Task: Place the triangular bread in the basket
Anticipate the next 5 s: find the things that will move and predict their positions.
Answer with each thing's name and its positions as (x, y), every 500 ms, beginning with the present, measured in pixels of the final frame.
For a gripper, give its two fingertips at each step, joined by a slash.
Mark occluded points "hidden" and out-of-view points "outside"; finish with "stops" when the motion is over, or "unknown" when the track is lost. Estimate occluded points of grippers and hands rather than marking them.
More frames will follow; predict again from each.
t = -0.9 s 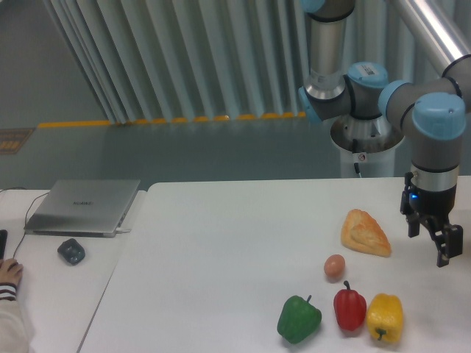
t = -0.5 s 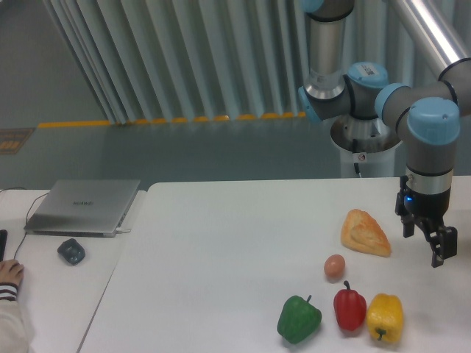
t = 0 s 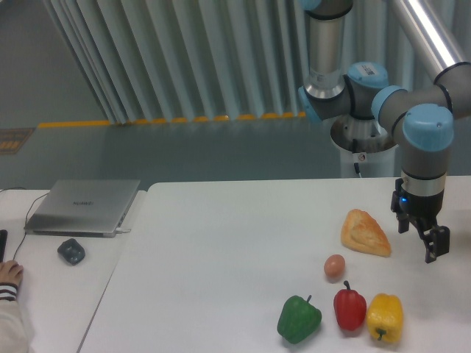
triangular bread: (365, 234) (365, 234) (365, 234) (365, 234) (365, 235) (370, 236) (396, 233) (435, 225) (470, 218) hidden hidden
gripper: (430, 260)/(405, 233) (403, 239)/(383, 211) (365, 238)/(352, 208) (368, 244)/(358, 214) (371, 247)/(360, 218) (371, 241)/(368, 233) (388, 234)/(387, 232) (437, 219)/(436, 216) outside outside outside

